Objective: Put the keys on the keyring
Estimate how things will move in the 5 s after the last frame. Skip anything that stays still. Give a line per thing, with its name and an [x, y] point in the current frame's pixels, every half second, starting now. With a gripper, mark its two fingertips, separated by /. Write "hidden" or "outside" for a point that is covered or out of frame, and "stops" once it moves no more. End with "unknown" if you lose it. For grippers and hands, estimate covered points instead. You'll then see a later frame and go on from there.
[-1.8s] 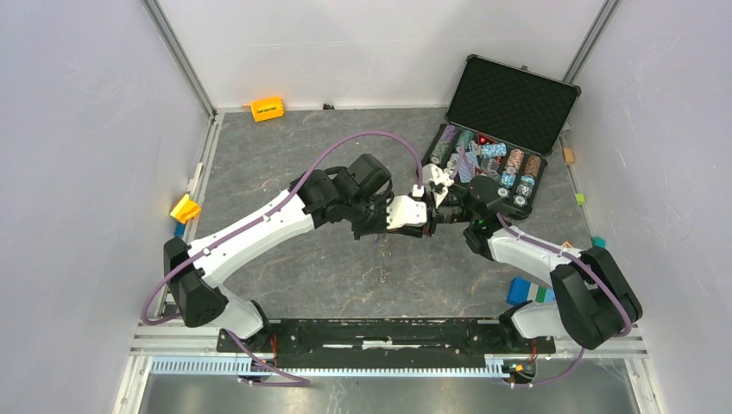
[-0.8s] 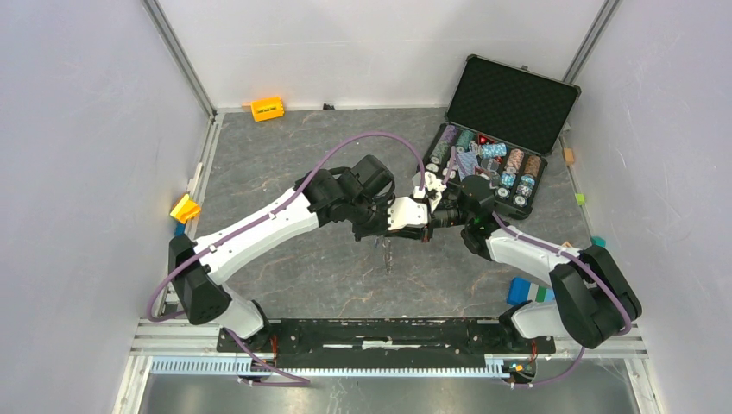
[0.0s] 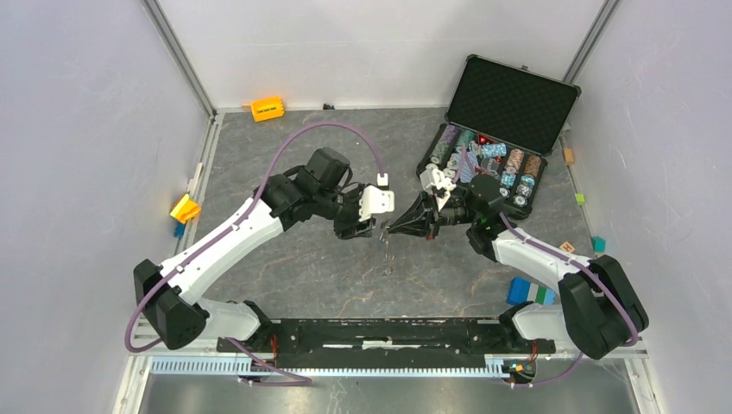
robot's left gripper: [372, 218]/[372, 235] [384, 233]/[383, 238] [386, 237]/[386, 237] [390, 242]/[390, 242] [389, 231]/[387, 241] [385, 230]/[382, 243] [390, 235]/[387, 244] [390, 239]/[390, 240] [387, 236]/[387, 236] [382, 228]/[382, 228] [382, 231]/[382, 231]

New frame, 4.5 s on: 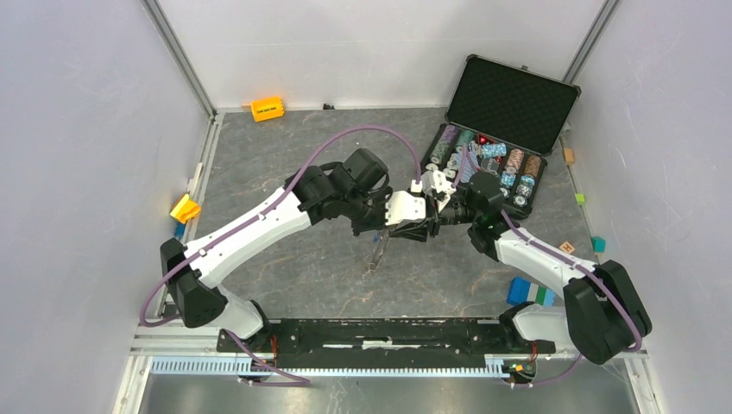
large metal keyring: [377, 249] [381, 251] [385, 252] [384, 255] [380, 256] [381, 255] [387, 258] [396, 260] [400, 262] [398, 260] [392, 263]
robot's left gripper: [383, 227]/[383, 227] [382, 231]/[382, 231] [383, 231]/[383, 231] [383, 233]/[383, 233] [373, 220]/[375, 236] [380, 229]/[378, 242] [385, 238]/[384, 243] [385, 240]/[385, 240] [387, 241]/[387, 241] [389, 238]/[389, 238] [397, 233]/[397, 233]
robot's right gripper: [389, 233]/[387, 220] [388, 231]/[387, 222] [387, 229]/[386, 226] [386, 230]/[386, 230] [387, 232]/[387, 232] [389, 232]/[389, 232] stops

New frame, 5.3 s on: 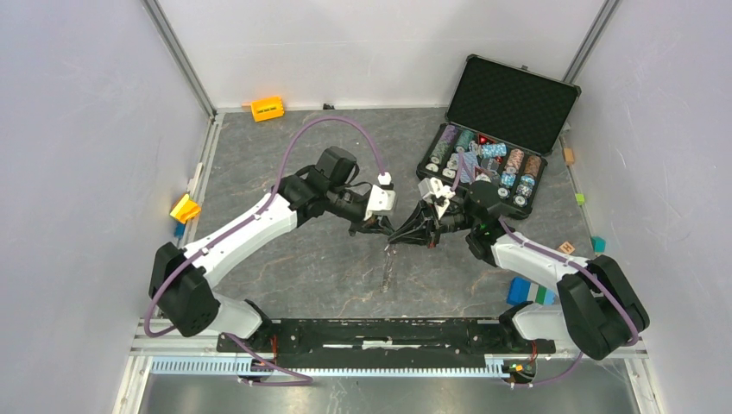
large metal keyring: [388, 265] [396, 260] [385, 259] [381, 258] [386, 260] [386, 251] [377, 247] [381, 248] [385, 249] [390, 253] [395, 256]
robot's left gripper: [394, 234]/[394, 234] [387, 230]/[387, 233] [385, 233]/[382, 246] [387, 236]/[385, 243] [389, 236]/[389, 238] [387, 233]/[387, 233] [382, 226]/[382, 226] [378, 231]/[378, 231] [379, 234]/[379, 234] [377, 237]/[377, 237] [382, 239]/[382, 239]
robot's right gripper: [388, 239]/[388, 239] [389, 236]/[389, 236] [390, 233]/[390, 233] [389, 233]/[389, 233] [389, 233]/[389, 233] [388, 229]/[388, 227] [389, 233]/[388, 219] [387, 232]/[386, 221] [386, 232]/[385, 222] [385, 234]/[383, 226] [383, 239]/[382, 232]

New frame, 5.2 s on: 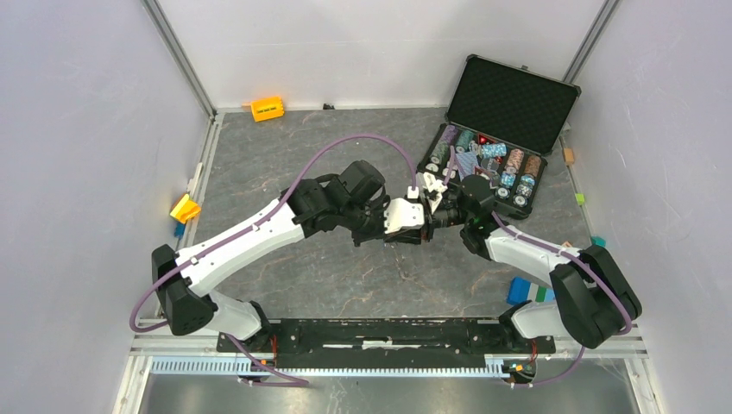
large metal keyring: [397, 257] [391, 257] [386, 258] [383, 260] [385, 260] [386, 260] [390, 260] [389, 258] [384, 258] [385, 255] [377, 249]
robot's left gripper: [385, 236]/[385, 236] [387, 235]/[387, 235] [387, 236]/[387, 236] [386, 238]/[386, 238] [383, 228]/[383, 238] [371, 220]/[370, 242] [389, 228]/[386, 251] [392, 240]/[391, 252] [391, 244]/[391, 244] [386, 241]/[386, 241] [378, 232]/[378, 232]
robot's right gripper: [384, 239]/[382, 232] [386, 236]/[384, 231] [387, 236]/[386, 231] [387, 237]/[387, 234] [388, 235]/[388, 235] [390, 235]/[390, 235] [390, 234]/[390, 234] [390, 233]/[390, 233] [391, 233]/[391, 233] [390, 232]/[390, 232] [390, 225]/[390, 222]

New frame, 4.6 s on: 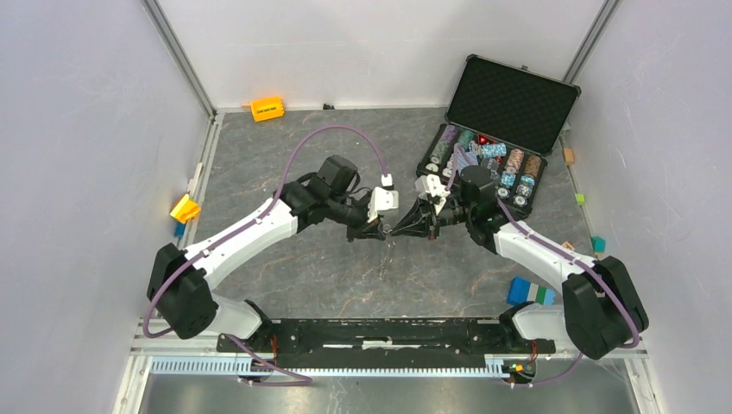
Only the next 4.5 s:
large metal keyring: [385, 254] [374, 248] [359, 244] [348, 242] [339, 241] stops
black-headed key: hidden [375, 228] hidden hidden hidden hidden [349, 212] stops
robot's left gripper: [386, 237]/[386, 237] [373, 232]/[373, 232] [343, 227]/[343, 227] [328, 217]/[328, 217] [307, 226]/[307, 226] [296, 224]/[297, 229] [280, 204]/[287, 228] [257, 174]/[280, 192] [249, 170]/[279, 178] [255, 177]/[286, 188]
robot's right gripper: [390, 231]/[390, 231] [391, 228]/[391, 216] [396, 226]/[397, 209] [397, 226]/[398, 209] [396, 228]/[397, 212] [396, 229]/[397, 213] [397, 231]/[399, 209] [414, 213]/[428, 185] [439, 208]/[463, 184] [443, 204]/[470, 182]

